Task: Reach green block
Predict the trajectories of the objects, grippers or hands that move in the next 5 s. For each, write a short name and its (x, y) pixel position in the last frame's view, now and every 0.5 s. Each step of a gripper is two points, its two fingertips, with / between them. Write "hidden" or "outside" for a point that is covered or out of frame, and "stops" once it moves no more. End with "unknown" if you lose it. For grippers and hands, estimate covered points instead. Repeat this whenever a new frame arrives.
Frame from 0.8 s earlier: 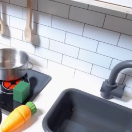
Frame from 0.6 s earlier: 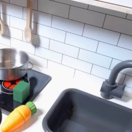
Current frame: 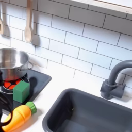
gripper: outside outside outside/(13, 120) outside/(18, 103) (1, 83)/(22, 89) (5, 75)/(25, 81) (9, 73)/(28, 78) (12, 74)/(29, 79) (13, 76)/(30, 82) (14, 80)/(30, 85) (14, 83)/(31, 88)

